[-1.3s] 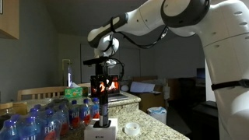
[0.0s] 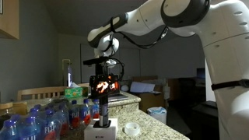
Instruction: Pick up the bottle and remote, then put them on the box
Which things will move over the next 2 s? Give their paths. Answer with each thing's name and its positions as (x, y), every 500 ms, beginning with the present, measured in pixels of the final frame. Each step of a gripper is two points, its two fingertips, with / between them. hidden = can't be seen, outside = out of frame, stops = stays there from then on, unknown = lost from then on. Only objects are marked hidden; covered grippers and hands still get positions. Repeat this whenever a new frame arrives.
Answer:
gripper: (109, 92)/(96, 94) (110, 88)/(97, 90) (121, 69)/(109, 71) (143, 73)/(131, 74) (148, 77)/(136, 78)

